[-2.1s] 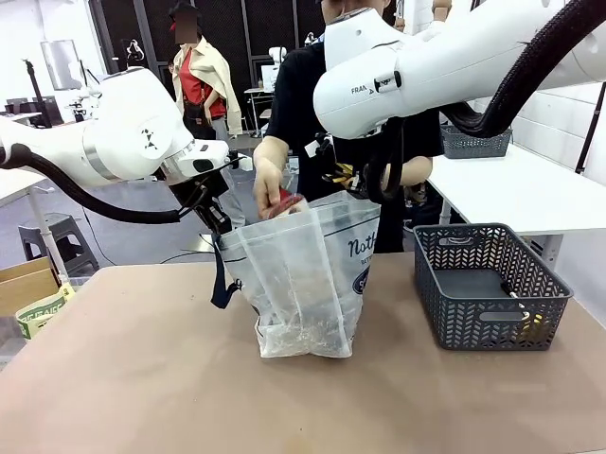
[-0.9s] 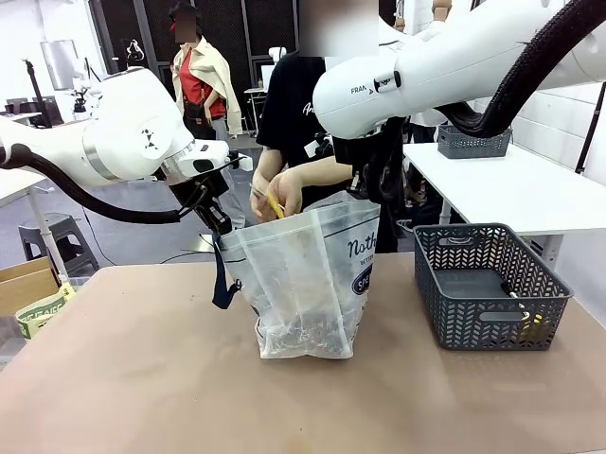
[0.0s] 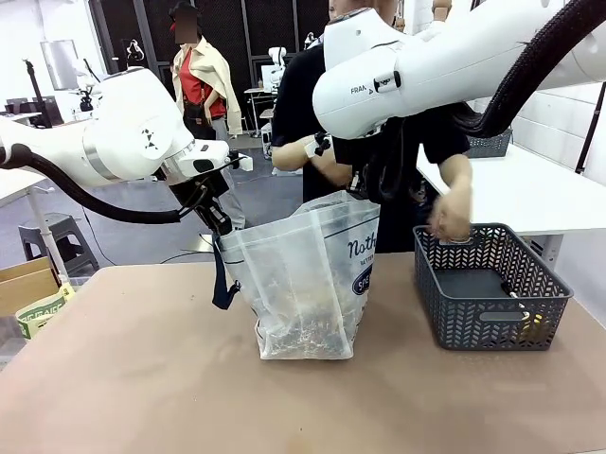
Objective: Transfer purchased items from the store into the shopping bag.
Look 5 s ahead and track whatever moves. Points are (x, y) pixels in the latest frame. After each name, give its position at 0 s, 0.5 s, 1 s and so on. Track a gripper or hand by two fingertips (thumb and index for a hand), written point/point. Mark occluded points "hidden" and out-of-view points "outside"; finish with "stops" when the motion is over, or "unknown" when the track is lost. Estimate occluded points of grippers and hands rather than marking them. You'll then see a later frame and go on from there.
yellow tape measure: (532, 326) (532, 326) (522, 312) (508, 294) (369, 206) (288, 189) hidden hidden hidden hidden hidden
black and white marker: (515, 300) (515, 300) hidden hidden (334, 173) (316, 184) hidden hidden hidden hidden hidden
hand on the left: (348, 174)/(350, 187) (480, 264)/(492, 276) (502, 284)/(509, 297) (497, 286)/(494, 301) (370, 203)/(365, 218) (294, 182)/(284, 197) outside outside outside outside outside
hand on the right: (432, 223)/(438, 237) (479, 262)/(494, 272) (491, 274)/(507, 284) (495, 279)/(509, 291) (390, 203)/(391, 215) (315, 165)/(314, 188) (329, 187)/(333, 213) (378, 224)/(384, 241) (418, 246)/(425, 258) (433, 246)/(440, 259) (438, 241)/(443, 255)

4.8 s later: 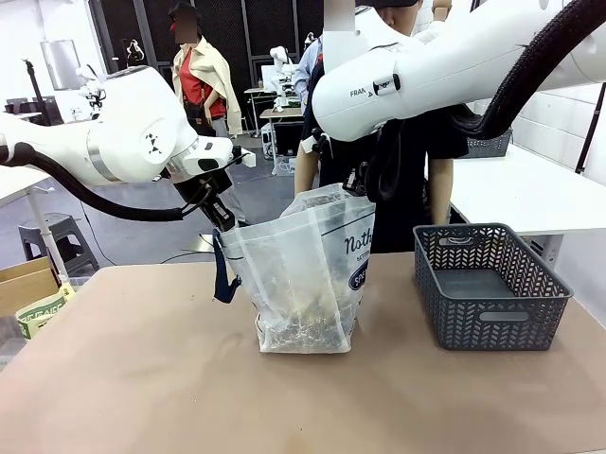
dark gray plastic basket: (490, 287) (490, 287) (488, 261) (489, 204) (505, 177) (523, 171) (532, 174) stops
hand on the left: outside outside outside (408, 206)/(411, 218) (467, 176)/(474, 186) (505, 167)/(515, 176) (519, 168)/(531, 176) (459, 205)/(460, 215) (363, 258)/(371, 268) (371, 258)/(380, 268) (380, 257)/(389, 268)
hand on the right: (433, 246)/(439, 259) (446, 233)/(448, 249) (451, 207)/(451, 222) (441, 167)/(437, 181) (450, 156)/(451, 169) outside (492, 153)/(483, 163) (442, 163)/(439, 174) outside outside outside
robot's left gripper: (233, 239)/(233, 239) (233, 239)/(233, 239) (233, 239)/(233, 239) (234, 239)/(234, 239) (251, 227)/(250, 227) (268, 223)/(267, 223) (271, 219)/(271, 219) (280, 218)/(280, 218) (293, 218)/(293, 218) stops
robot's right gripper: (367, 205)/(367, 206) (367, 205)/(367, 206) (367, 205)/(367, 206) (367, 205)/(367, 206) (361, 205)/(361, 205) (356, 204)/(355, 205) (354, 204)/(354, 204) (344, 205)/(343, 205) (337, 205)/(336, 205) (332, 205)/(331, 205) (338, 206)/(337, 206)

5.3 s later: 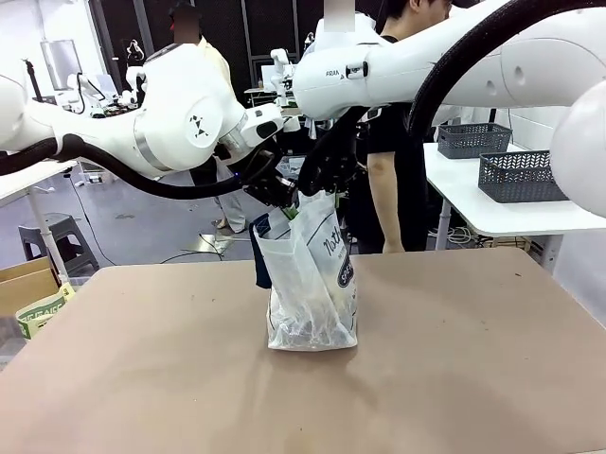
dark gray plastic basket: (474, 141) (474, 141) (481, 149) (492, 156) (498, 156) stops
hand on the left: (385, 257)/(395, 268) (392, 257)/(402, 268) (387, 258)/(396, 268) (380, 258)/(389, 267) (380, 257)/(389, 267) (379, 257)/(389, 266) (378, 256)/(388, 265) (381, 256)/(390, 265) (372, 250)/(375, 260) (350, 237)/(347, 248) (348, 229)/(347, 239)
hand on the right: outside (463, 131)/(465, 140) (467, 138)/(467, 148) (477, 143)/(475, 153) (471, 145)/(471, 154) (451, 147)/(454, 155) outside outside outside outside (348, 218)/(347, 227)
robot's left gripper: (295, 217)/(294, 217) (302, 219)/(301, 218) (304, 219)/(301, 219) (310, 213)/(293, 213) (311, 208)/(282, 211) (313, 208)/(284, 213) (314, 209)/(285, 216) (314, 238)/(285, 238) (309, 240)/(290, 238) (302, 239)/(297, 238) (299, 238)/(298, 238)

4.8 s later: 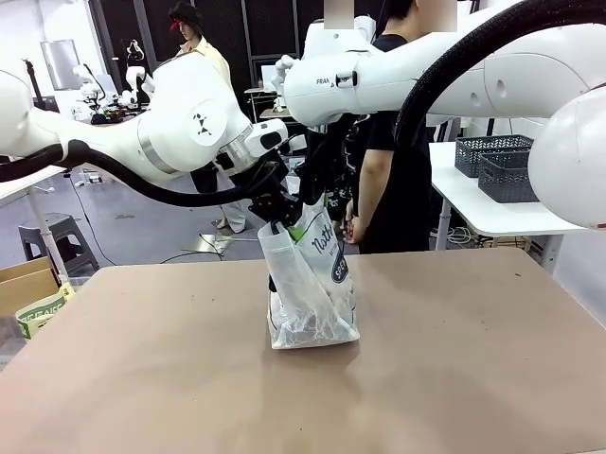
translucent printed shopping bag: (310, 270) (310, 270) (310, 270) (310, 269) (310, 269) (310, 269) (310, 269) (310, 269) (310, 269) (295, 252) (265, 233)
hand on the left: (348, 232)/(346, 240) (347, 226)/(348, 237) (345, 227)/(348, 238) (342, 227)/(347, 238) (344, 228)/(348, 239) (348, 228)/(352, 240) (352, 229)/(355, 240) (356, 230)/(360, 241) (359, 230)/(362, 241) (359, 228)/(361, 240) (354, 230)/(357, 241)
hand on the right: (349, 218)/(347, 227) (346, 219)/(346, 228) (343, 219)/(342, 228) (342, 219)/(342, 228) (343, 219)/(344, 229) (348, 219)/(348, 229) (351, 220)/(352, 230) (354, 220)/(356, 230) (356, 217)/(363, 225) (354, 217)/(363, 224) (349, 219)/(356, 226)
robot's left gripper: (299, 238)/(299, 238) (299, 239)/(298, 239) (299, 239)/(298, 239) (299, 239)/(298, 239) (299, 239)/(298, 239) (299, 239)/(299, 239) (299, 239)/(299, 239) (299, 239)/(299, 239) (299, 239)/(299, 239) (294, 230)/(294, 230) (262, 191)/(261, 191)
robot's right gripper: (324, 205)/(323, 205) (324, 206)/(323, 205) (328, 199)/(315, 198) (345, 176)/(314, 170) (373, 160)/(340, 150) (406, 174)/(382, 175) (405, 178)/(382, 179) (405, 176)/(382, 177) (405, 176)/(382, 177) (405, 176)/(382, 177) (387, 167)/(368, 170)

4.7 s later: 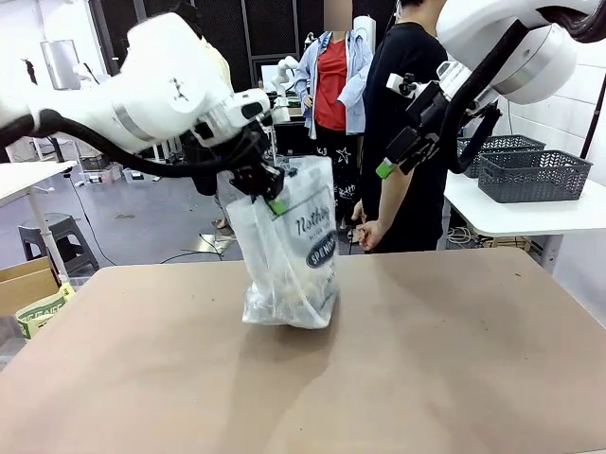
translucent printed shopping bag: (288, 244) (250, 226) (196, 210) (130, 206) (96, 228) (89, 262) (89, 274) stops
hand on the left: (358, 227)/(361, 239) (352, 232)/(354, 243) (348, 236)/(348, 246) (347, 239)/(347, 248) (346, 244)/(348, 252) (343, 246)/(346, 253) (343, 246)/(346, 253) (344, 246)/(347, 254) (347, 248)/(351, 255) (351, 249)/(356, 255) (353, 250)/(358, 255)
hand on the right: (353, 217)/(363, 223) (347, 220)/(352, 227) (342, 223)/(344, 231) (341, 226)/(342, 235) (341, 230)/(340, 239) (341, 232)/(340, 241) (341, 231)/(341, 239) (342, 230)/(342, 239) (343, 231)/(343, 241) (346, 234)/(345, 243) (347, 235)/(346, 244)
robot's left gripper: (282, 214)/(281, 214) (246, 183)/(245, 183) (183, 172)/(182, 172) (108, 170)/(107, 170) (75, 195)/(75, 195) (69, 238)/(68, 237) (66, 248)/(65, 247) (66, 248)/(65, 247) (78, 242)/(69, 239) (73, 224)/(50, 217) (72, 219)/(43, 211)
robot's right gripper: (402, 174)/(380, 176) (383, 171)/(367, 176) stops

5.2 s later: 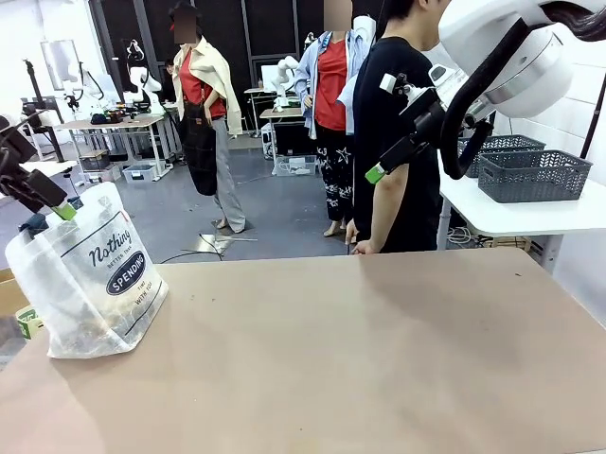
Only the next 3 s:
robot's left gripper: (70, 217)/(42, 209) (77, 216)/(50, 207) (118, 214)/(100, 200) (160, 221)/(153, 205) (188, 219)/(190, 205) (209, 213)/(211, 202) (214, 210)/(215, 199)

